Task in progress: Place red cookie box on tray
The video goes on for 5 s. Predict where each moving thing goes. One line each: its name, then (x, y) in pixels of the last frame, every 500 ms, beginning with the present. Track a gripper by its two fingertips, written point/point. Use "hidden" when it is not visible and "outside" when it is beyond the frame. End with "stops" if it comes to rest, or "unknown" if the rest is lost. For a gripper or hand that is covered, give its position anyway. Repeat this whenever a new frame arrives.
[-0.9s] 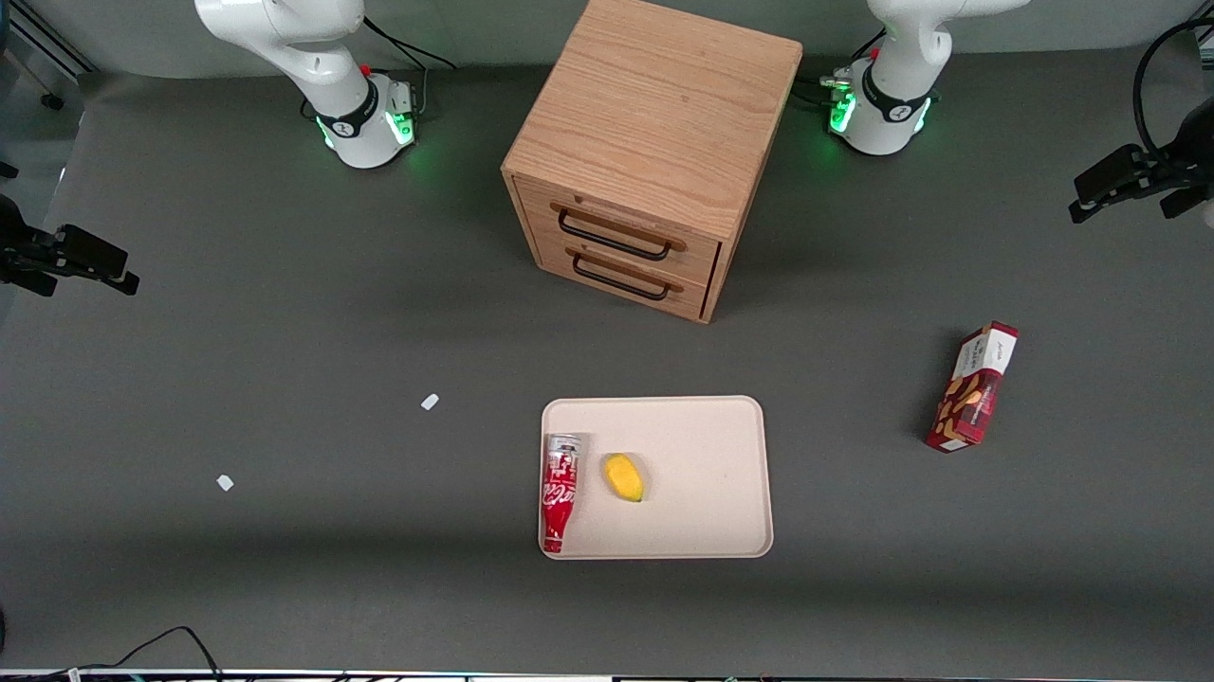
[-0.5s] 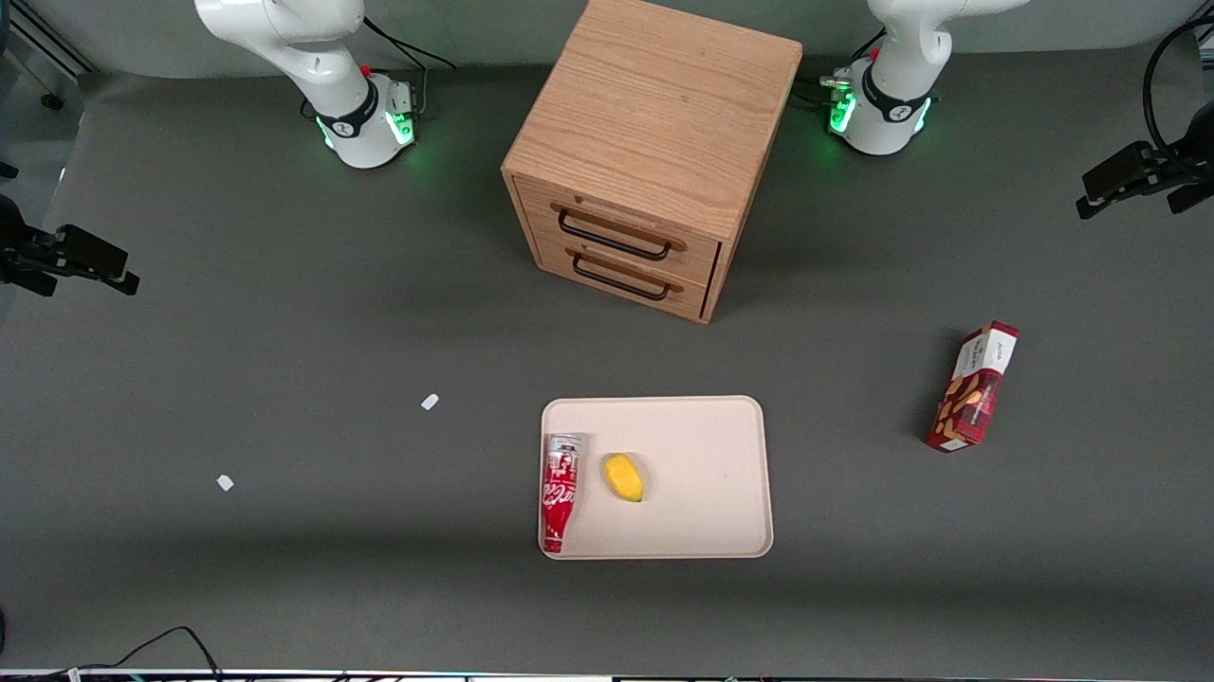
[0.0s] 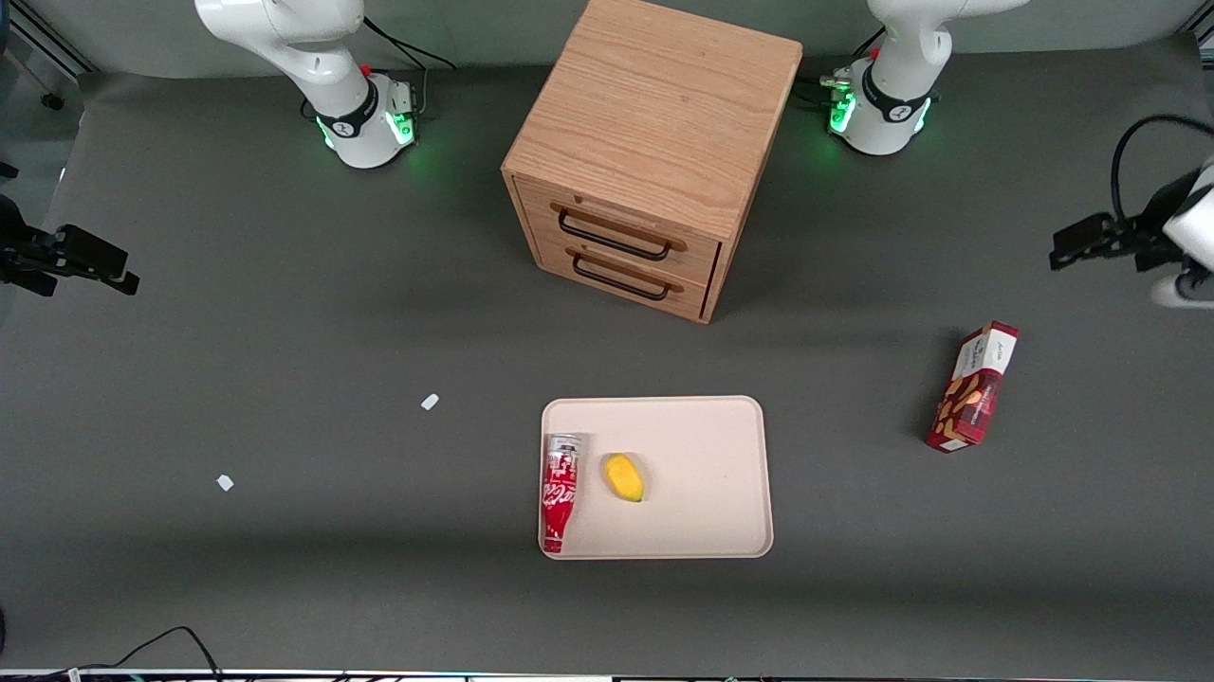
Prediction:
red cookie box: (973, 386) (973, 386) (973, 386) (973, 386) (976, 387) (997, 391) (925, 404) (828, 420) (763, 457) (750, 469) (749, 470)
gripper: (1054, 266)/(1133, 267) (1025, 358)/(1097, 371) (976, 394)/(1034, 415) (951, 379)/(1002, 399) (966, 388)/(978, 393) (990, 397)/(998, 400) (981, 382)/(990, 383) (829, 420)/(838, 419) (751, 464)/(758, 464) (744, 473)/(751, 472) (733, 481)/(769, 478)

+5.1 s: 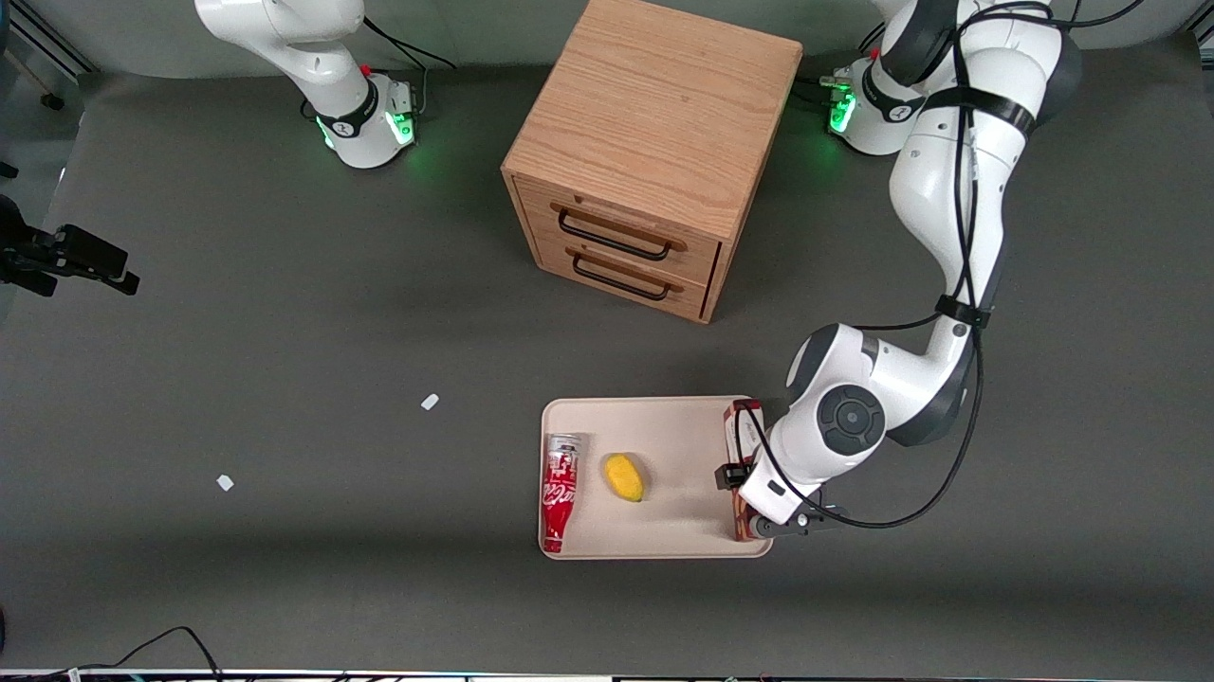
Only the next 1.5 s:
gripper: (729, 485)/(775, 479) (808, 469)/(867, 454) (984, 366)/(1052, 361) (1059, 250)/(1142, 249)

